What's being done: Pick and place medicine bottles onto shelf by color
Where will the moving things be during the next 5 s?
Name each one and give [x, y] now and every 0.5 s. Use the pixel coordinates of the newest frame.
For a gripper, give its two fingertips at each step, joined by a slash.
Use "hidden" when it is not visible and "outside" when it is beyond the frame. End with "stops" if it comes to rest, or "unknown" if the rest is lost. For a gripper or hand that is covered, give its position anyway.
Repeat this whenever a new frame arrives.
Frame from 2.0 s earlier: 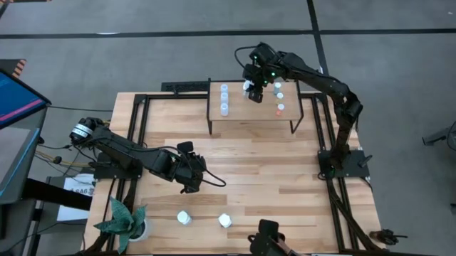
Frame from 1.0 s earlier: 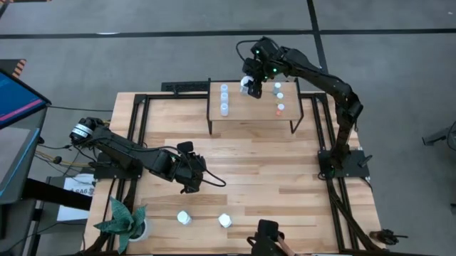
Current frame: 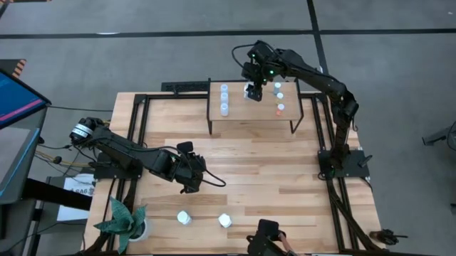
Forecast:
white medicine bottle with blue label: [225, 220] [225, 220] [225, 220] [225, 220] [225, 221] [225, 221] [232, 222] [240, 223] [249, 225] stops
robot's left gripper: [200, 161]/[201, 169] [200, 161]/[201, 170] [198, 166]/[200, 175] [202, 189]/[201, 198] [214, 207]/[211, 216] [218, 211]/[214, 220] [226, 214]/[220, 225] [232, 211]/[228, 224] [237, 198]/[237, 211] [232, 212]/[230, 225] [234, 216]/[232, 229]
robot's right gripper: [246, 91]/[248, 81] [245, 90]/[248, 79] [257, 133]/[257, 121] [273, 183]/[272, 169] [277, 214]/[276, 199] [272, 219]/[273, 204] [269, 220]/[270, 206] [267, 223]/[268, 208] [267, 223]/[268, 209] [266, 227]/[268, 213] [262, 228]/[264, 215]

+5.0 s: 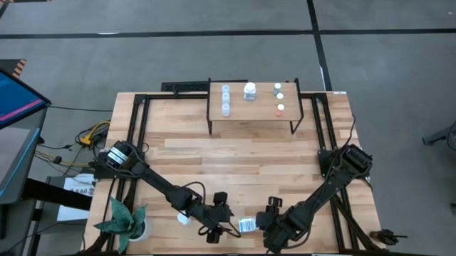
robot's right gripper: [262, 228]/[264, 215] [256, 228]/[257, 214] [256, 229]/[255, 215] [257, 229]/[255, 216] [254, 230]/[252, 217] [251, 229]/[249, 216] [250, 228]/[248, 215] [252, 225]/[250, 217] [266, 215]/[265, 209] [269, 219]/[268, 208] [264, 221]/[262, 205]

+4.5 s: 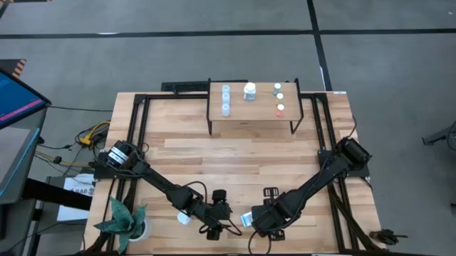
robot's left gripper: [232, 213]/[231, 225] [232, 212]/[231, 225] [233, 212]/[231, 224] [233, 211]/[232, 224] [233, 211]/[232, 224] [233, 212]/[232, 225] [242, 213]/[241, 226] [241, 213]/[241, 226] [241, 213]/[240, 226] [241, 209]/[241, 222] [242, 206]/[243, 219]
robot's right gripper: [269, 219]/[268, 208] [264, 221]/[262, 205] [260, 222]/[257, 206] [260, 221]/[256, 206] [265, 212]/[263, 206] [268, 212]/[267, 206] [284, 210]/[283, 199] [282, 212]/[283, 202] [281, 197]/[283, 190] [267, 201]/[267, 197] [260, 208]/[261, 205]

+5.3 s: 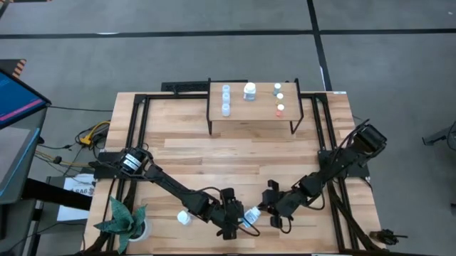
robot's left gripper: [242, 206]/[243, 218] [241, 205]/[242, 218] [242, 204]/[243, 217] [241, 205]/[242, 217] [243, 205]/[244, 217] [246, 203]/[247, 216] [247, 206]/[247, 218] [244, 209]/[245, 221] [244, 210]/[246, 222] [241, 210]/[242, 222] [232, 207]/[231, 220]
robot's right gripper: [258, 210]/[257, 207] [254, 209]/[254, 206] [251, 212]/[251, 208] [256, 211]/[256, 208] [268, 199]/[268, 195] [268, 202]/[268, 199] [263, 207]/[263, 203] [257, 212]/[257, 208] [256, 216]/[256, 212] [258, 213]/[258, 210] [266, 223]/[266, 219]

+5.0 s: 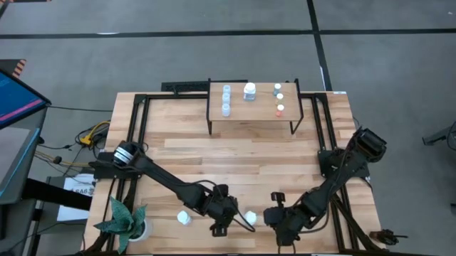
robot's left gripper: [232, 207]/[231, 220] [218, 192]/[219, 206] [210, 189]/[211, 203] [191, 179]/[193, 194] [185, 173]/[186, 188] stops
robot's right gripper: [266, 223]/[266, 219] [257, 235]/[255, 230] [243, 240]/[237, 226] [238, 232]/[231, 219] [245, 228]/[238, 216] [257, 220]/[253, 207] [253, 218]/[251, 203] [250, 221]/[246, 206] [254, 227]/[248, 212] [253, 223]/[247, 208] [254, 223]/[248, 208]

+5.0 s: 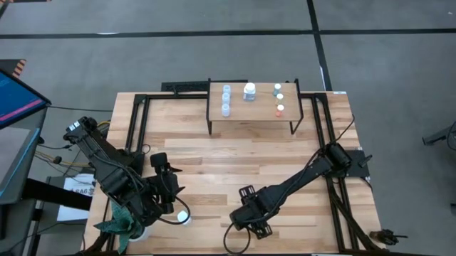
white medicine bottle with blue label: hidden hidden hidden hidden hidden [249, 138] [251, 126] [253, 114] [254, 107] stops
robot's left gripper: [182, 171]/[185, 186] [182, 171]/[185, 186] [183, 171]/[185, 186] [182, 171]/[185, 186] [183, 171]/[185, 186] [183, 171]/[185, 186] [185, 165]/[187, 180] [187, 159]/[190, 173] [188, 155]/[191, 169] stops
robot's right gripper: [254, 223]/[248, 208] [254, 223]/[249, 209] [253, 224]/[248, 210] [249, 217]/[247, 210] [252, 182]/[251, 174] [252, 128]/[252, 120] [257, 113]/[255, 105] [258, 110]/[256, 103] [255, 108]/[253, 98] [252, 104]/[250, 92] [259, 123]/[255, 112]

